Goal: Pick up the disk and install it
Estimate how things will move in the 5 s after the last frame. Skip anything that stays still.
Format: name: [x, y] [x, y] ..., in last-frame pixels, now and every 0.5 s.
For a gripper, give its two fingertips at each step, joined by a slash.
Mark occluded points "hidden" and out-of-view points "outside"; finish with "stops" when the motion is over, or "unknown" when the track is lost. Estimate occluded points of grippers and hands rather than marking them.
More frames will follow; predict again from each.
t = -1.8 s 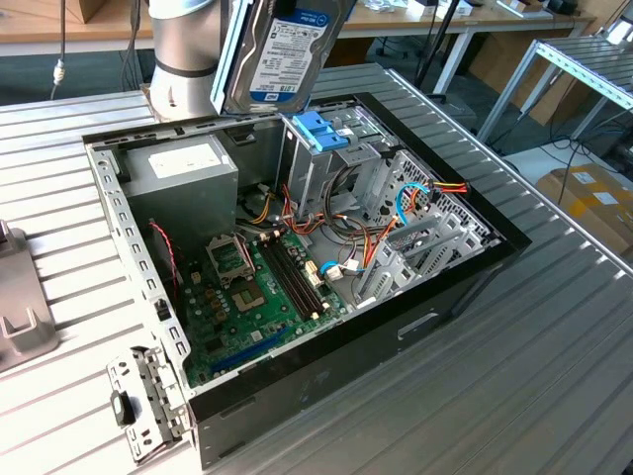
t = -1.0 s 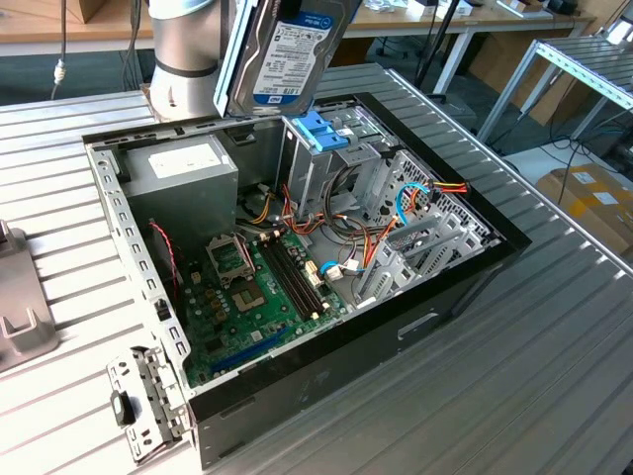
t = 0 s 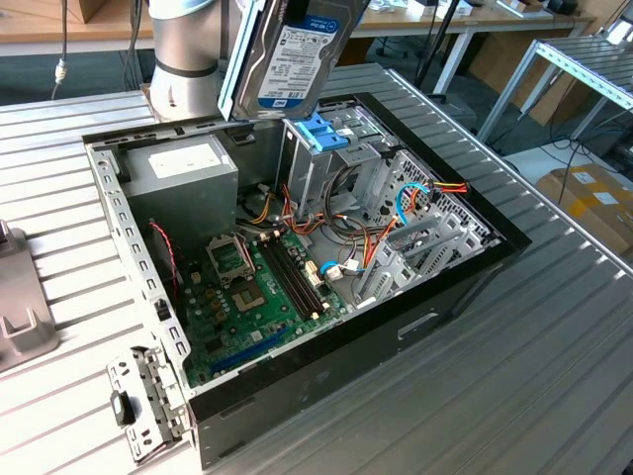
hard disk in blue caddy: [292, 51] [294, 53] [297, 55] [300, 57] [303, 58] [305, 60] [308, 61] [310, 63] [312, 63] stops
gripper: outside/[285, 19] [273, 1]/[288, 21] [276, 3]/[291, 22] [279, 4]/[294, 24] [281, 5]/[296, 25] [284, 6]/[299, 26] [287, 8]/[303, 28] [291, 10]/[307, 30] [295, 11]/[310, 31] stops

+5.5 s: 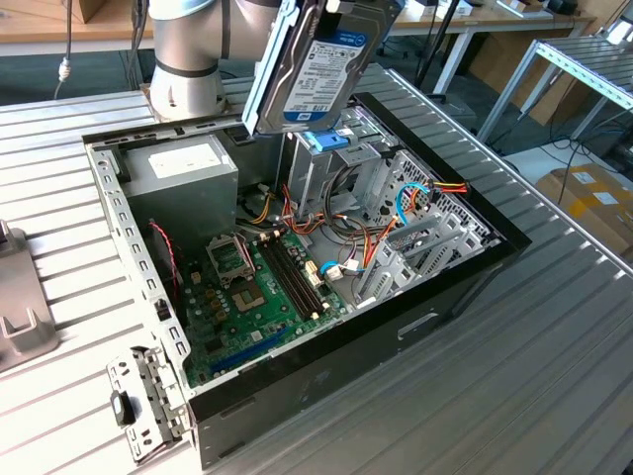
hard disk in blue caddy: [318, 65] [319, 66] [320, 66] [322, 66] [323, 66] [325, 66] [328, 65] [330, 65] [332, 65] stops
gripper: [300, 14]/[316, 34] [302, 15]/[318, 35] [303, 15]/[319, 35] [304, 15]/[320, 35] [306, 15]/[322, 35] [309, 15]/[324, 35] [312, 15]/[328, 35] [314, 15]/[330, 35] [317, 15]/[332, 35] [319, 15]/[335, 34] [323, 16]/[338, 35]

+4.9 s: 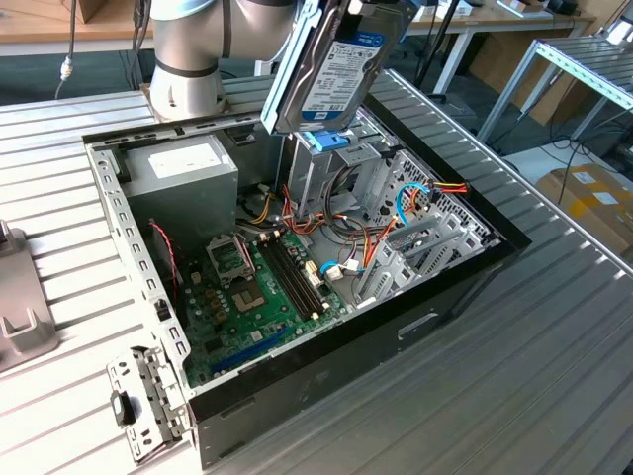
hard disk in blue caddy: [336, 65] [340, 67] [343, 69] [346, 71] [348, 72] [350, 74] [352, 75] [354, 77] [356, 78] stops
gripper: [321, 15]/[337, 35] [328, 19]/[344, 39] [330, 20]/[346, 40] [332, 21]/[348, 41] [333, 22]/[350, 43] [335, 23]/[351, 44] [337, 25]/[354, 45] [339, 26]/[356, 46] [342, 28]/[359, 48] [345, 29]/[361, 49] [347, 30]/[364, 51]

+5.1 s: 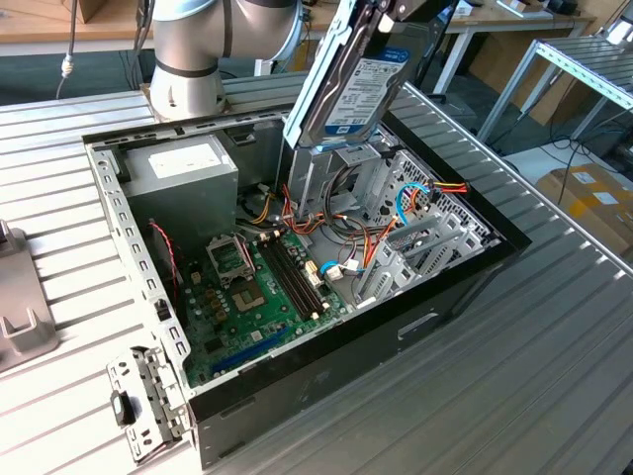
hard disk in blue caddy: [360, 80] [362, 82] [368, 86] [379, 93] [384, 97] [387, 99] [389, 101] [392, 104] [394, 106] [397, 109] [400, 111]
gripper: [348, 31]/[364, 51] [350, 32]/[367, 53] [354, 34]/[371, 55] [370, 44]/[388, 65] [374, 47]/[392, 68] [378, 50]/[396, 71] [380, 52]/[399, 73] [383, 54]/[402, 76] [386, 56]/[405, 78] [389, 59]/[408, 81] [392, 61]/[411, 83]

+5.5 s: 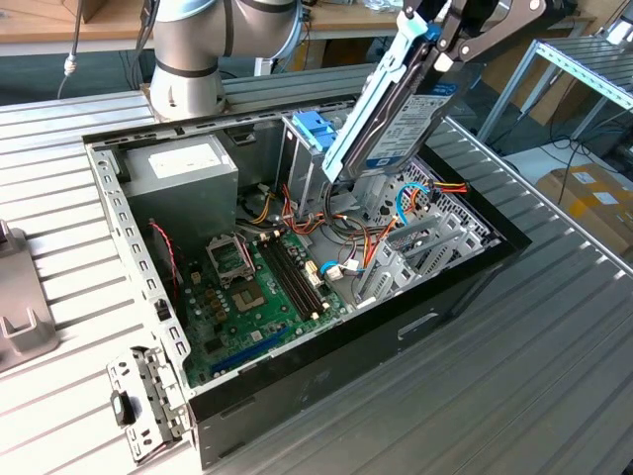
hard disk in blue caddy: [403, 114] [405, 116] [408, 119] [410, 121] [413, 123] [416, 125] [419, 128] [421, 130] [424, 133] [427, 135] [432, 139]
gripper: [396, 64]/[415, 86] [399, 66]/[418, 89] [402, 68]/[421, 91] [405, 71]/[424, 94] [408, 73]/[428, 96] [411, 75]/[431, 99] [413, 77]/[433, 101] [417, 80]/[437, 104] [421, 83]/[441, 107] [424, 85]/[445, 109] [428, 88]/[448, 112]

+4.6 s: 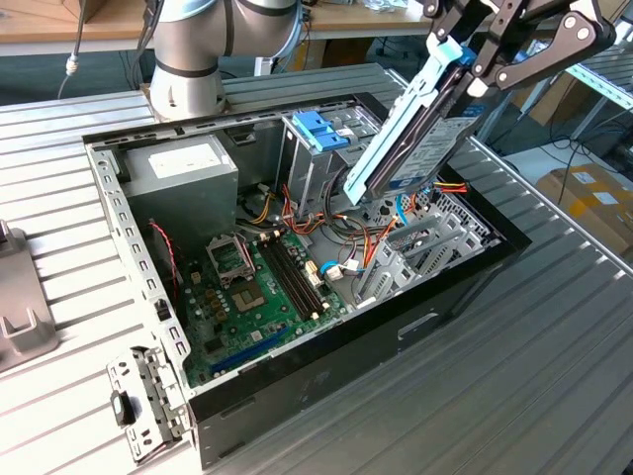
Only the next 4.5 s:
hard disk in blue caddy: [427, 136] [433, 140] [438, 144] [442, 148] [446, 151] [450, 155] [453, 158] [456, 161] [460, 164] [463, 167]
gripper: [425, 86]/[446, 110] [429, 89]/[450, 114] [436, 94]/[457, 119] [441, 99]/[462, 124] [446, 103]/[468, 128] [451, 106]/[473, 131] [456, 109]/[478, 135] [461, 113]/[483, 139] [465, 117]/[488, 143] [470, 122]/[493, 148]

